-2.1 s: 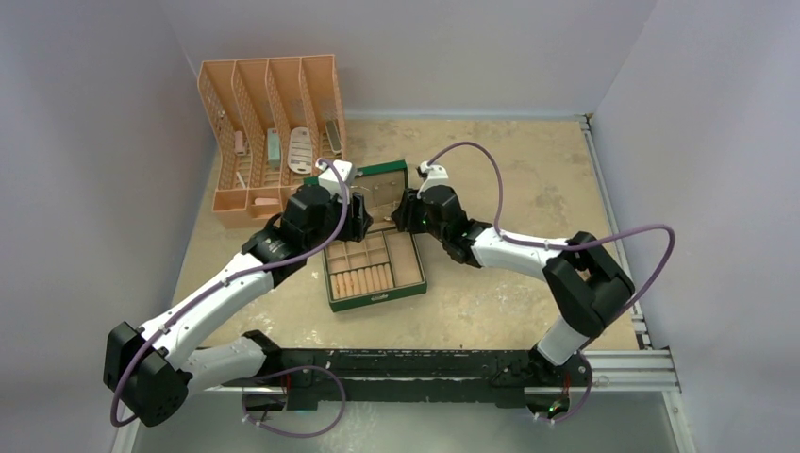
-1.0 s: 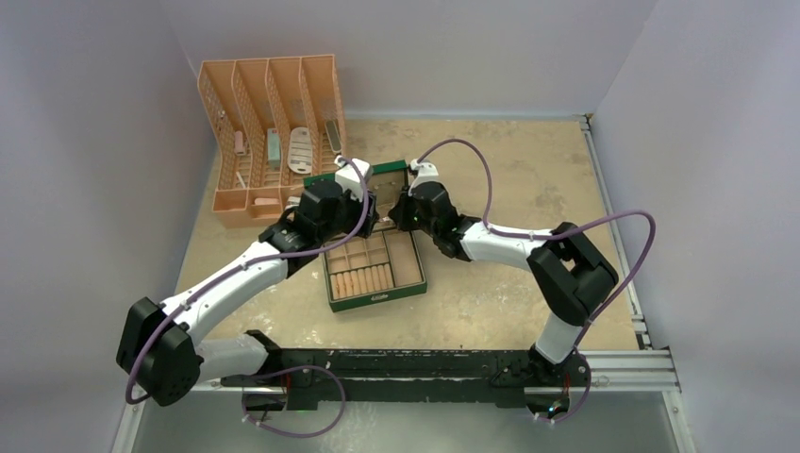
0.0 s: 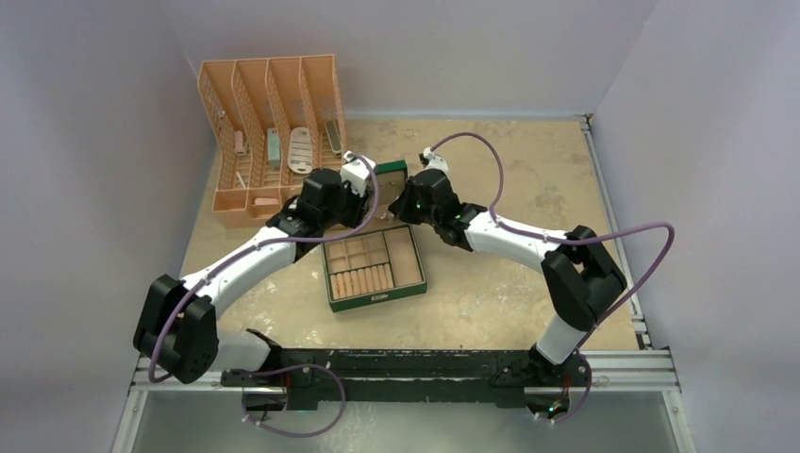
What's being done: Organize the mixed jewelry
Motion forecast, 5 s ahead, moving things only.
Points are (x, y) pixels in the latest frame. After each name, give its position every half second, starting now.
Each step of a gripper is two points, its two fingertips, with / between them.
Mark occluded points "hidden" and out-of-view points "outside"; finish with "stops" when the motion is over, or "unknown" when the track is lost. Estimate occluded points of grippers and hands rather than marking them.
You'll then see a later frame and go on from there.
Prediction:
robot's left gripper: (358, 201)/(368, 207) (355, 204)/(364, 212) (358, 214)/(360, 216) (361, 218)/(361, 219) stops
robot's right gripper: (392, 207)/(392, 207) (392, 207)/(392, 207) (392, 206)/(392, 206) (390, 188)/(390, 188) (387, 196)/(387, 196) (388, 194)/(388, 194) (383, 196)/(383, 196) (387, 199)/(392, 206) (393, 194)/(399, 202) stops

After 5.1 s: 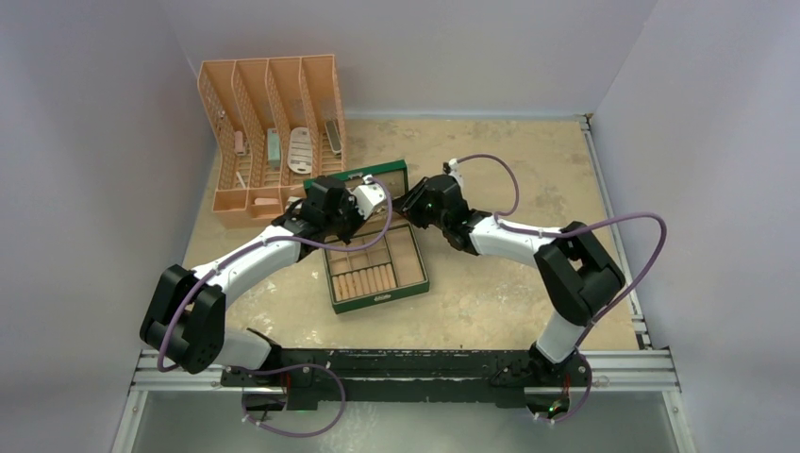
thin silver necklace: (381, 209) (382, 210) hidden hidden hidden hidden hidden hidden hidden hidden (369, 195)
robot's left gripper: (363, 223)/(363, 224) (363, 224)/(364, 225) (366, 227)/(367, 228) (366, 227)/(367, 228) (366, 227)/(367, 228) (367, 226)/(367, 226) (365, 217)/(367, 219) (363, 206)/(365, 208) (362, 205)/(364, 206) (364, 207)/(366, 209) (350, 202)/(362, 210)
robot's right gripper: (393, 203)/(398, 207) (387, 204)/(393, 209) (382, 206)/(393, 213) (383, 207)/(395, 214) (376, 216)/(390, 223) (378, 223)/(385, 226) (381, 224)/(384, 226) (384, 229)/(385, 230) (401, 248)/(402, 249) (399, 229)/(403, 232) (406, 194)/(423, 200)

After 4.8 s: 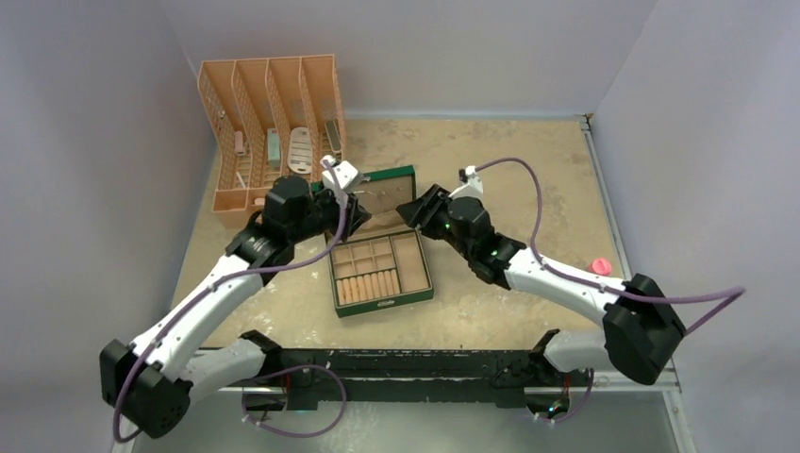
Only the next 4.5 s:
green jewelry box: (375, 240) (375, 240) (375, 241) (375, 248) (379, 265) stops
robot's left gripper: (366, 209)/(370, 213) (330, 184)/(356, 188) (307, 185)/(332, 179) (306, 184)/(330, 178) (313, 212)/(336, 207) (321, 266)/(341, 255) (326, 283)/(344, 270) (329, 288)/(340, 279) (316, 241)/(330, 234) (255, 205)/(289, 201)
robot's right gripper: (400, 207)/(414, 213) (410, 152)/(435, 162) (397, 165)/(420, 173) (401, 177)/(417, 182) (425, 220)/(437, 224) (422, 245)/(441, 248) (420, 275)/(436, 276) (418, 277)/(430, 278) (431, 242)/(448, 244) (512, 170)/(547, 186)

